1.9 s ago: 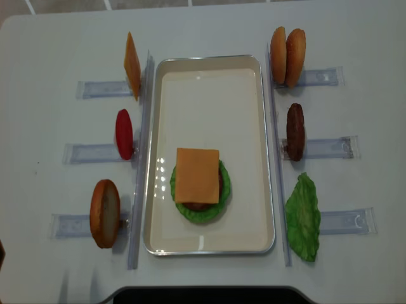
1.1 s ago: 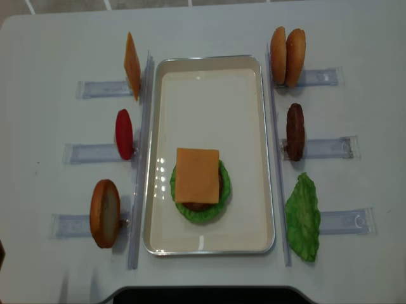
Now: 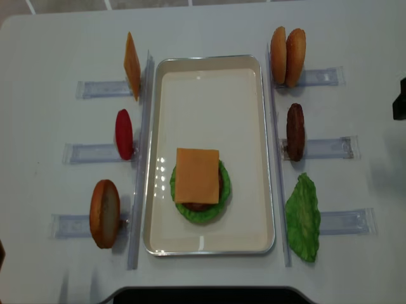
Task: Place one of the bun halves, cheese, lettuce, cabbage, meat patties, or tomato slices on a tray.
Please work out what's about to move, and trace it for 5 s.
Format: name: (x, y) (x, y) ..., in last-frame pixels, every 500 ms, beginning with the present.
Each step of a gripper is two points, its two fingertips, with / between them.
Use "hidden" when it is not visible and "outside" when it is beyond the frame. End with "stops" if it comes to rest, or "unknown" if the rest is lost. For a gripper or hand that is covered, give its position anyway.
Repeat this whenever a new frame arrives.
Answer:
black robot gripper: (395, 118)/(405, 123) (379, 70)/(405, 75) (367, 39)/(405, 43) (351, 27)/(392, 30) (306, 28)/(347, 34) (275, 25)/(316, 33) (255, 21)/(295, 31) (256, 26)/(295, 35) (256, 31)/(294, 38) (257, 36)/(293, 42) (257, 41)/(293, 45)

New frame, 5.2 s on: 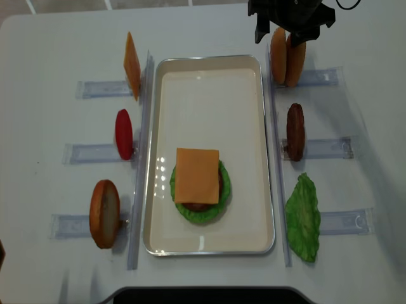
black robot gripper: (257, 42)/(292, 47) (255, 42)/(290, 47) (254, 51)/(289, 55) (258, 51)/(290, 53) (260, 49)/(291, 50) (261, 49)/(291, 49) (262, 49)/(292, 49) (262, 49)/(292, 48) stops

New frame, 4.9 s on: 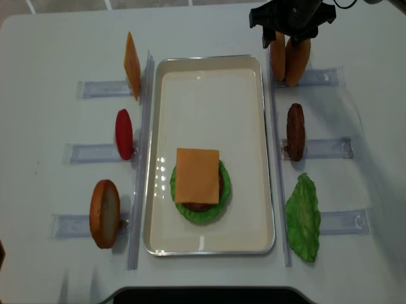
sesame top bun half: (277, 53) (277, 53) (277, 53) (279, 54) (279, 54) (279, 54) (279, 54) (281, 52) (280, 54) (282, 46) (283, 39)
black robot gripper: (265, 48)/(293, 46) (265, 48)/(293, 46) (269, 49)/(292, 47) (276, 49)/(289, 47) (277, 49)/(289, 47) (277, 50)/(289, 48) (278, 50)/(290, 48) (279, 48)/(292, 47) (279, 49)/(291, 47) (281, 40)/(293, 38) (280, 33)/(293, 32)

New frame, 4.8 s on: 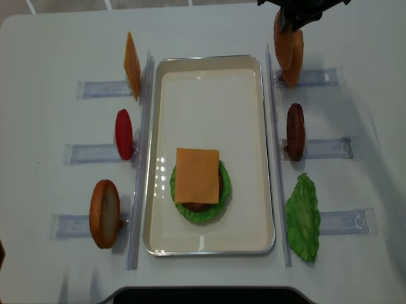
sesame top bun half: (284, 39) (281, 40) (282, 41) (282, 41) (274, 45) (257, 54) (244, 90) (227, 132) (192, 148) (170, 162) (169, 164)
black robot gripper: (281, 33)/(294, 31) (279, 34)/(291, 32) (279, 34)/(291, 33) (278, 34)/(289, 33) (271, 37)/(282, 36) (256, 46)/(267, 46) (246, 82)/(255, 85) (231, 126)/(237, 130) (195, 144)/(202, 149) (173, 158)/(180, 163) (172, 159)/(179, 164)

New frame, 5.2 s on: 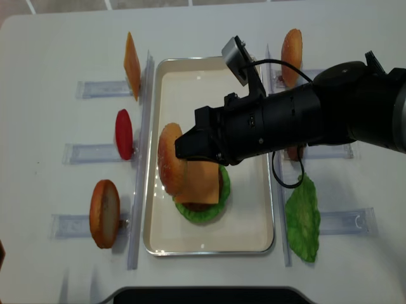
sesame top bun half: (173, 159) (174, 172) (174, 178) (178, 172) stops
black robot gripper: (176, 153)/(183, 158) (178, 165)/(185, 170) (178, 171)/(185, 175) (181, 165)/(188, 170) (181, 167)/(188, 172) stops

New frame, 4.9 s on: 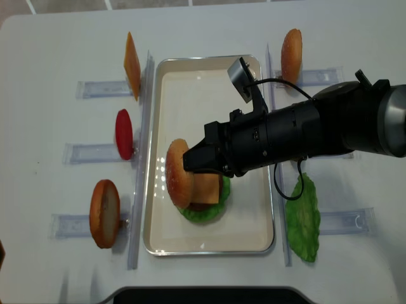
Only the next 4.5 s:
sesame top bun half: (180, 174) (182, 174) (191, 173) (195, 172) stops
black robot gripper: (183, 167)/(190, 172) (187, 164)/(197, 171) (223, 107)/(233, 116) (280, 91)/(289, 100) (353, 101)/(361, 111) (400, 108)/(405, 118) outside outside outside outside

